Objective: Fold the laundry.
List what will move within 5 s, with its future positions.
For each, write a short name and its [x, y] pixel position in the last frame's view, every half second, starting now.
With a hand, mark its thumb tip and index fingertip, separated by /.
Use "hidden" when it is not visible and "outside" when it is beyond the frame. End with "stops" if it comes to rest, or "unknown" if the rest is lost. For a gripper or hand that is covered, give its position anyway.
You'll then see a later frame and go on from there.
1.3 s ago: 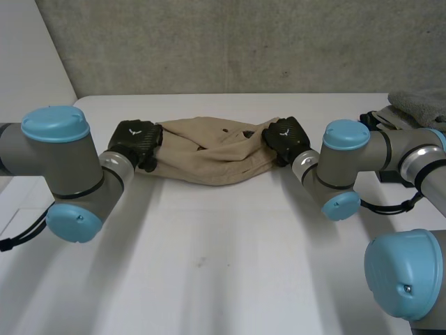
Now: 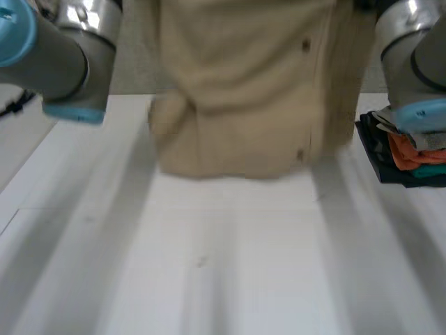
tan shorts: [254, 78] [251, 149] [247, 219] [250, 196] [251, 192] [246, 198] [239, 204] [235, 209] [235, 209] [233, 209] [229, 205]
left black robot hand: outside outside [141, 257]/[156, 241] [176, 155]/[195, 115] [172, 175]/[196, 114] [166, 175]/[188, 107] [162, 165]/[179, 92] [187, 144]/[203, 68] [200, 216]/[210, 157] [232, 165]/[275, 89] [247, 168]/[303, 90]
right black robot hand: outside outside [344, 244]/[329, 228] [328, 165]/[318, 130] [335, 220]/[316, 171] [298, 235]/[267, 185] [248, 233]/[206, 183] [253, 179]/[228, 112] [277, 208]/[257, 153] [271, 253]/[236, 191] [253, 233]/[229, 183]

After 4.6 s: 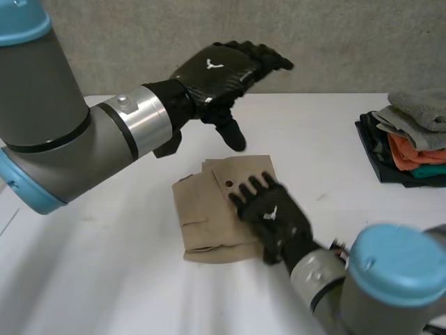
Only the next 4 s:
tan shorts: [233, 209] [229, 204] [302, 167] [376, 129] [420, 106] stops
left black robot hand: [240, 147]/[291, 66] [249, 173]/[306, 96] [251, 164]/[308, 81] [254, 154]/[309, 66] [258, 129]/[305, 38] [253, 89]/[284, 0] [203, 86]/[224, 0] [153, 84]/[163, 0] [113, 82]/[115, 0]
right black robot hand: [269, 261]/[231, 196] [249, 226]/[229, 180] outside outside outside outside outside outside [376, 101]/[377, 9]

